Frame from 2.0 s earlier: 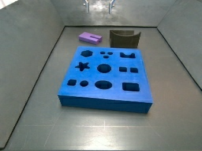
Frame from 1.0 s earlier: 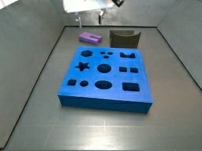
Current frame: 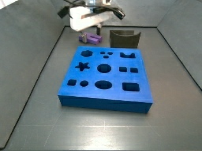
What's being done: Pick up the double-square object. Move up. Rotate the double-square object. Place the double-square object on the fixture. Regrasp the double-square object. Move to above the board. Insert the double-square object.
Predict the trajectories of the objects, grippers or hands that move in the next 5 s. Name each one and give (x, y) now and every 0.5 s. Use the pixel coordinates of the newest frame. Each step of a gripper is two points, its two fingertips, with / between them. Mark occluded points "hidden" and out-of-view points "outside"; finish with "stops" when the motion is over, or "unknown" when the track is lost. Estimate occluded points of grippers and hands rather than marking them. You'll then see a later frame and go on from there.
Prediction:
purple double-square block: (90, 38) (90, 38) (92, 38) (93, 38) (94, 34) (89, 27) (83, 24) stops
gripper: (98, 36)/(86, 42) (96, 39)/(90, 42) (97, 39)/(92, 42) (98, 38)/(93, 41) (99, 35)/(94, 37) (97, 26)/(91, 29) (88, 25)/(82, 28) (89, 25)/(82, 27) (89, 26)/(81, 26) stops

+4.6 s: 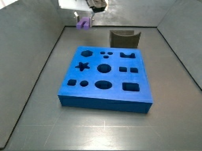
purple double-square block: (84, 23) (85, 24) (87, 24) (87, 24) (87, 25) (87, 25) (87, 25) (87, 26) (86, 26) (84, 27) (85, 35)
gripper: (89, 27)/(82, 26) (89, 27)/(82, 25) (88, 28)/(83, 25) (86, 28)/(84, 25) (85, 28)/(86, 25) (84, 28)/(87, 25) (83, 27)/(88, 25) (82, 27)/(89, 25) (81, 26)/(89, 26) (81, 28)/(89, 28) (82, 36)/(89, 36)

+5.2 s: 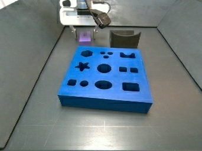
gripper: (79, 38)/(93, 38) (77, 33)/(94, 33) (76, 23)/(94, 23) (76, 23)/(93, 20) (77, 24)/(92, 20) (79, 25)/(90, 19) (82, 26)/(87, 19) (85, 26)/(84, 19) (89, 26)/(81, 19) (91, 25)/(79, 20) (93, 24)/(77, 21)

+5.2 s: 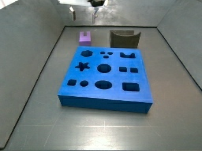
purple double-square block: (85, 38) (85, 38) (85, 38) (85, 38) (84, 35) (84, 29) (83, 20) (82, 8) (81, 1) hidden hidden
gripper: (93, 23)/(76, 21) (94, 23)/(76, 22) (93, 30)/(76, 29) (93, 37)/(77, 37) (90, 38)/(82, 38) (89, 30)/(82, 29) (89, 21)/(81, 21) (89, 9)/(80, 9) outside outside outside

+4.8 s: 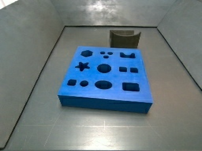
purple double-square block: hidden hidden (114, 0) (118, 0) (123, 1) (126, 7) (125, 19) (125, 27) (125, 34) stops
gripper: outside outside (119, 1)/(109, 2) (123, 2)/(113, 2) (129, 2)/(120, 2) (130, 12)/(121, 12) (129, 27)/(121, 27) (132, 37)/(117, 36) (136, 28)/(117, 28) (138, 15)/(119, 14) (142, 5)/(120, 3)

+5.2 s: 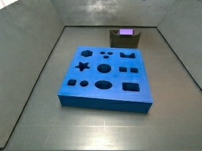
purple double-square block: (125, 36) (125, 36) (125, 36) (125, 36) (125, 36) (125, 36) (125, 36) (125, 36) (124, 36) (124, 34) (124, 28)
gripper: (144, 0)/outside (144, 2)/outside (143, 1)/outside outside outside outside (137, 7)/(116, 7) (134, 22)/(115, 22) (133, 32)/(115, 32) (133, 34)/(115, 34) (129, 27)/(120, 27)

